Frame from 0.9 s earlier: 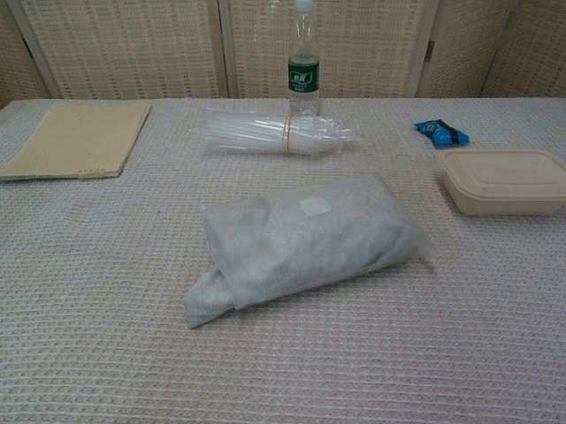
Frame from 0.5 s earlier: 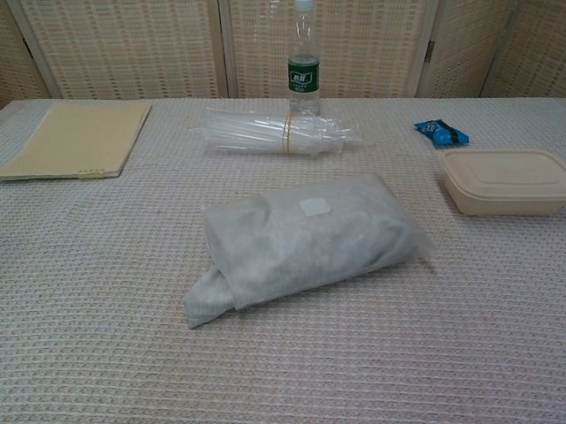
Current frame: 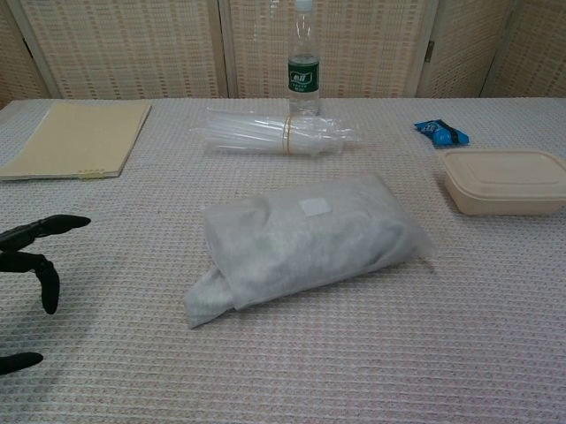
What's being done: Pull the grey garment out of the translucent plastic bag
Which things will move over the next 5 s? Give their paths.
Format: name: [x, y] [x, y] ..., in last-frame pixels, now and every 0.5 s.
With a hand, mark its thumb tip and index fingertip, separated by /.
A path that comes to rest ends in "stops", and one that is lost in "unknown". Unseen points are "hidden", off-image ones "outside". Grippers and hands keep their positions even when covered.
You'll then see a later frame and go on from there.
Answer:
left robot hand: [42, 357]/[50, 313] [123, 340]/[122, 310] [176, 324]/[168, 298] [203, 323]/[192, 287] [225, 320]/[210, 288] [215, 299]/[204, 290] [212, 301]/[202, 290] [207, 298]/[196, 286] [201, 290]/[189, 278] [197, 285]/[186, 272] [195, 281]/[183, 269]
right robot hand: outside outside outside outside outside outside outside [518, 248]/[493, 188] [445, 264]/[428, 211] [417, 263]/[410, 222] [409, 252]/[410, 230]

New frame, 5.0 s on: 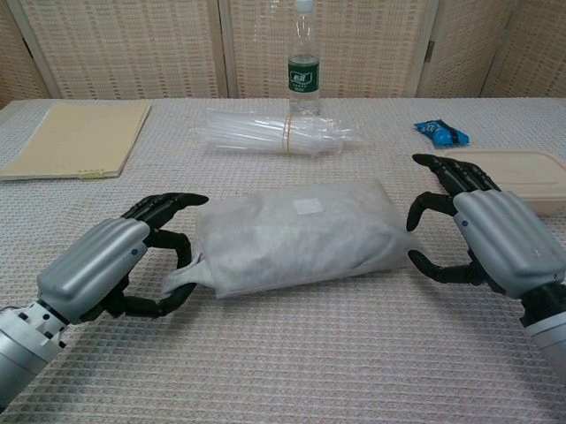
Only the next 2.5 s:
grey garment: [292, 239] [292, 238] [287, 238] [229, 223] [149, 243] [157, 246]
translucent plastic bag: [302, 237] [302, 235] [316, 233] [376, 207] [432, 209] [434, 216]
left robot hand: [195, 281]/[183, 269] [193, 278]/[181, 266] [178, 261]/[166, 249] [98, 206]/[84, 195] [31, 200]/[14, 180] [27, 235]/[0, 184]
right robot hand: [409, 252]/[410, 230] [411, 241]/[414, 234] [429, 229]/[431, 221] [500, 181]/[503, 172] [559, 174]/[562, 164] outside

